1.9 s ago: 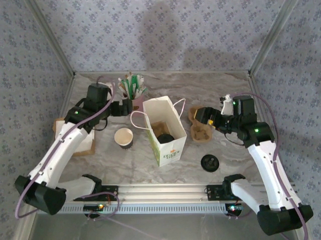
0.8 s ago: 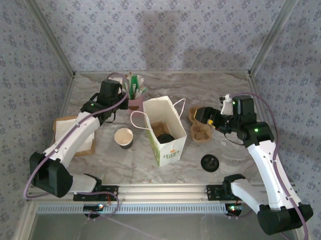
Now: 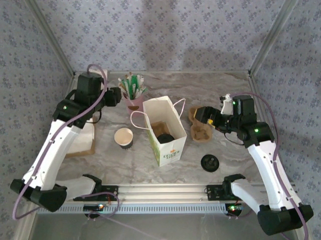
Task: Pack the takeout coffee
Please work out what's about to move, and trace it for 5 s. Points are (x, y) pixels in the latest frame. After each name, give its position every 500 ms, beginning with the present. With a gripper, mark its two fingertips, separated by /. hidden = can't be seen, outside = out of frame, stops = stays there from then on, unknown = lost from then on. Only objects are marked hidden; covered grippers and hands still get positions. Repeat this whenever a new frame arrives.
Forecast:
robot's left gripper: (106, 92)/(117, 92) (107, 108)/(122, 104) (109, 107)/(123, 105) (120, 106)/(134, 110) (126, 104)/(134, 107) (129, 100)/(133, 101) (129, 96)/(131, 96) (121, 92)/(130, 95) (125, 95)/(131, 97) (128, 93)/(135, 95) (130, 95)/(136, 97)

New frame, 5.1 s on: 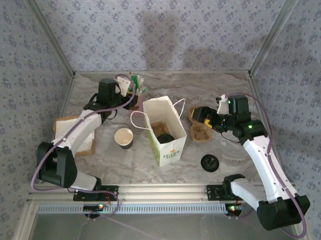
white wrapped straw: hidden hidden hidden hidden (126, 94) (123, 90) (125, 87) (141, 92) (154, 102) (158, 117) (156, 124)
robot's left gripper: (131, 94)/(137, 96) (132, 93)/(137, 95) (134, 90)/(136, 91) (132, 89)/(132, 89) (127, 84)/(127, 84) (120, 74)/(120, 74) (120, 70)/(120, 70) (132, 74)/(132, 74) (153, 85)/(153, 85) (167, 102)/(167, 102) (164, 108)/(164, 108)
robot's right gripper: (193, 115)/(205, 122) (193, 115)/(205, 122) (193, 116)/(205, 123) (193, 116)/(205, 123) (192, 114)/(205, 121) (190, 109)/(203, 115) (190, 109)/(204, 115) (191, 110)/(204, 116) (191, 111)/(205, 117) (194, 112)/(207, 118) (194, 114)/(207, 121)

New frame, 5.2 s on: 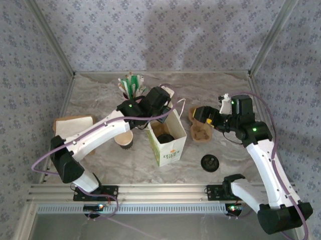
white wrapped straw: (155, 124) (159, 120) (160, 118) stops
white paper napkin: (74, 135) (74, 135) (74, 135) (74, 135) (74, 135) (74, 135) (74, 135) (74, 135) (74, 134) (79, 133) (82, 133)
cardboard napkin tray: (74, 136) (74, 136) (74, 136) (74, 136) (74, 136) (74, 136) (74, 136) (74, 136) (74, 136) (79, 134) (83, 134)
robot's left gripper: (163, 107)/(163, 107) (159, 105)/(164, 107) (157, 98)/(168, 103) (132, 93)/(153, 99) (92, 103)/(111, 97) (73, 121)/(86, 106) (67, 133)/(75, 118) (68, 140)/(73, 128) (74, 140)/(78, 132) (78, 138)/(82, 130) (82, 138)/(87, 129)
robot's right gripper: (194, 114)/(207, 121) (194, 114)/(207, 120) (194, 112)/(207, 118) (194, 100)/(207, 106) (179, 89)/(193, 92) (129, 95)/(143, 90) (108, 115)/(123, 107) (108, 116)/(123, 108) stops

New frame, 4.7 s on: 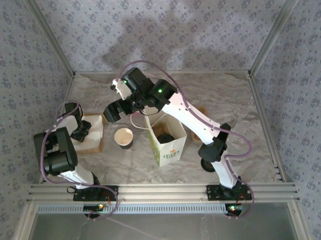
white paper napkin: (82, 133) (83, 133) (83, 133) (84, 132) (84, 132) (83, 130) (82, 128) (81, 122) (80, 109) (95, 98) (106, 99)
robot's left gripper: (82, 138)/(86, 130) (79, 133)/(84, 124) (82, 135)/(85, 128) (81, 131)/(83, 128) (80, 133)/(83, 127) (83, 132)/(84, 130) (80, 126)/(80, 126) (75, 119)/(75, 119) (76, 108)/(76, 108) (86, 98)/(86, 98) (98, 99)/(98, 99)
robot's right gripper: (107, 117)/(122, 109) (106, 119)/(122, 110) (107, 119)/(122, 111) (107, 119)/(122, 111) (109, 123)/(124, 115) (109, 123)/(124, 115) (110, 124)/(125, 115) (110, 123)/(126, 115) (111, 114)/(126, 104) (110, 108)/(121, 95) (103, 107)/(110, 94)

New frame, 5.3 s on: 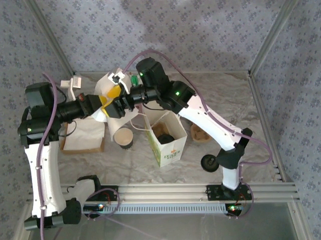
white paper napkin: (114, 102) (116, 101) (118, 102) (121, 102) (134, 98) (155, 99) (160, 106) (160, 115) (160, 124) (160, 128) (160, 130)
robot's left gripper: (106, 100)/(106, 100) (116, 100)/(116, 100) (123, 99)/(123, 99) (121, 95)/(121, 95) (108, 97)/(114, 88) (100, 108)/(112, 101) (110, 120)/(124, 115) (119, 121)/(134, 117) (122, 121)/(137, 117) stops
robot's right gripper: (102, 109)/(109, 96) (112, 113)/(115, 103) (114, 114)/(117, 106) (117, 107)/(117, 106) (125, 101)/(126, 100) (152, 98)/(152, 98) (160, 106)/(160, 106) (156, 116)/(156, 115) (154, 123)/(154, 122) (153, 125)/(154, 124) (151, 127)/(152, 126)

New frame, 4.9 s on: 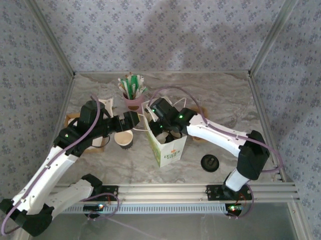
white paper napkin: (160, 130) (158, 129) (157, 127) (156, 126) (155, 125) stops
robot's left gripper: (123, 121)/(138, 117) (119, 119)/(134, 115) (121, 117)/(137, 114) (117, 111)/(133, 109) (123, 112)/(138, 112) (114, 122)/(125, 122) (121, 136)/(128, 135) (135, 128)/(141, 126) (138, 121)/(144, 118) (134, 113)/(139, 110) (127, 115)/(135, 110)
robot's right gripper: (152, 126)/(152, 126) (148, 126)/(152, 123) (147, 122)/(156, 117) (147, 115)/(156, 110) (156, 111)/(165, 105) (177, 115)/(186, 110) (191, 133)/(199, 130) (188, 143)/(194, 141) (181, 144)/(186, 143) (176, 147)/(181, 145) (179, 144)/(187, 141)

